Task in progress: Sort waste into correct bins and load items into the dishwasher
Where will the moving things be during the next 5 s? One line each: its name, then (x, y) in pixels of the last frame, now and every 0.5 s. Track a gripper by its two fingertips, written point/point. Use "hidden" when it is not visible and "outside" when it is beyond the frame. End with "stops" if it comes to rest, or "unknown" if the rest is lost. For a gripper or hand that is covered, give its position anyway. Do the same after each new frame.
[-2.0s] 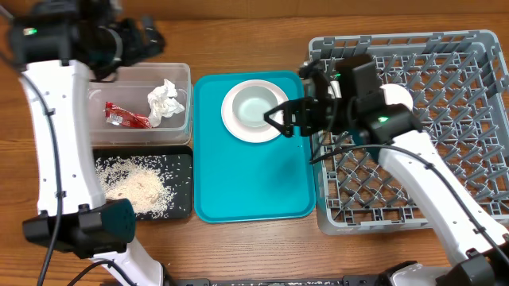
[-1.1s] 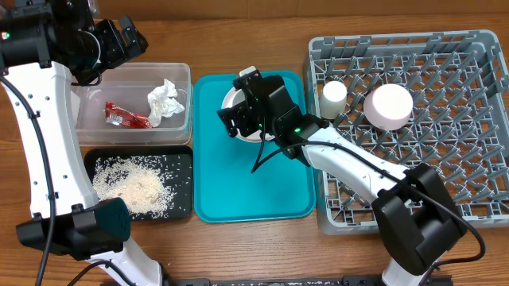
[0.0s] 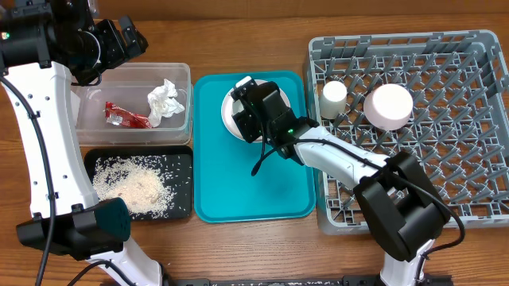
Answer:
small grey bowl: (254, 106) (254, 106) (257, 107) (260, 106) (264, 106) (300, 128) (331, 155) (346, 160) (362, 169) (374, 172) (376, 168)
robot's right gripper: (235, 118)/(248, 109) (240, 124)/(249, 118) (242, 123)/(247, 120) (246, 121)/(246, 121) (252, 121)/(253, 121) (292, 133)/(292, 133) (325, 144)/(325, 144) (346, 152)/(346, 153) (362, 151)/(363, 153) (379, 151)/(383, 156) (404, 136)/(412, 150)

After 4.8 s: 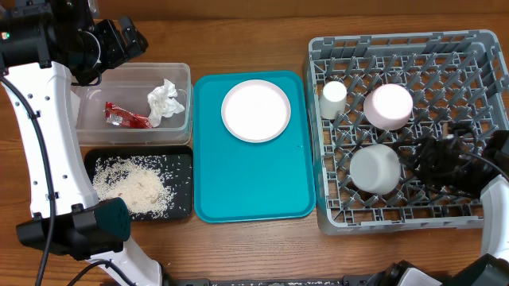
pale pink plate: (255, 110) (255, 110) (255, 110) (255, 110) (255, 110) (255, 110) (255, 110) (255, 112) (255, 121) (253, 135) (252, 138)
robot's right gripper: (394, 144)/(401, 154) (402, 137)/(409, 146) (383, 160)/(385, 161) (400, 164)/(402, 166) (382, 142)/(386, 144) (294, 116)/(299, 117) (246, 142)/(261, 135) (242, 146)/(257, 138) (242, 156)/(254, 147) (223, 184)/(236, 171) (250, 144)/(267, 133)

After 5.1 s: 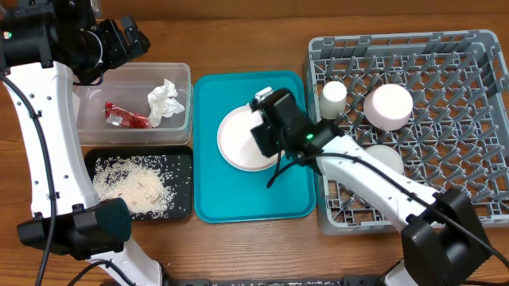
pale pink plate: (252, 138) (252, 138) (252, 138) (252, 138) (252, 138) (250, 141) (240, 154) stops
robot's right gripper: (255, 134)/(272, 125) (250, 138)/(256, 135) (243, 155)/(243, 155) (236, 163)/(236, 163) (239, 150)/(239, 150) (230, 169)/(230, 169) (229, 173)/(229, 173) (253, 124)/(268, 120) (268, 135)/(282, 131) (269, 144)/(278, 141) (271, 151)/(274, 150)

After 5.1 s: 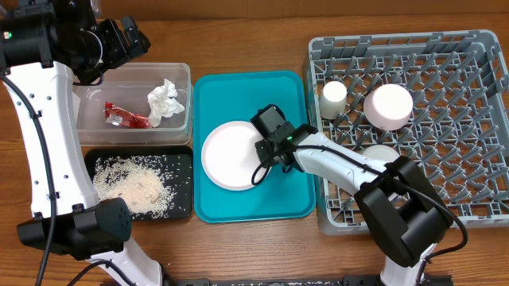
pale pink plate: (237, 156) (243, 139) (269, 123) (326, 106) (383, 89) (390, 95) (383, 107) (379, 110) (375, 110) (370, 115) (364, 120)
robot's right gripper: (271, 151)/(272, 150) (272, 149)/(272, 149) (326, 94)/(327, 94) (406, 84)/(406, 84) (428, 98)/(428, 98) (403, 110)/(404, 110) (410, 111)/(410, 111) (403, 114)/(404, 114) (387, 112)/(414, 111) (357, 110)/(388, 109) (336, 107)/(370, 109)

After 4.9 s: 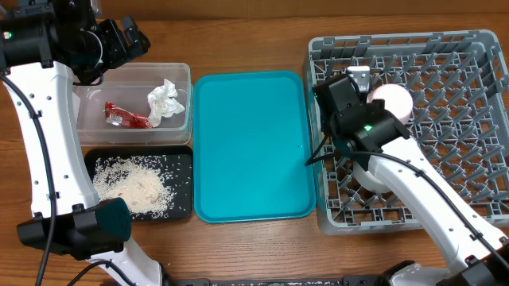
robot's right gripper: (336, 109)/(369, 110) (340, 88)/(379, 91) (305, 98)/(349, 96) (302, 100)/(346, 98) (306, 100)/(351, 98) (359, 93)/(410, 93) (403, 147)/(451, 152) (394, 155)/(433, 159) (393, 150)/(427, 153) (386, 152)/(419, 155) (370, 159)/(409, 159)

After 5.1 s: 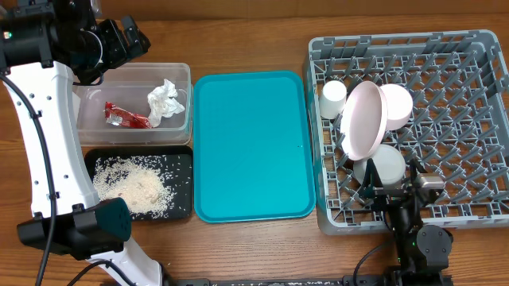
robot's left gripper: (112, 66)/(149, 43) (112, 66)/(149, 43) (112, 66)/(149, 43) (114, 66)/(150, 44) (161, 58)/(206, 48) (189, 70)/(239, 72) (168, 108)/(219, 111) (176, 140)/(220, 145) (188, 150)/(226, 158) (173, 160)/(210, 166) (157, 170)/(194, 169)

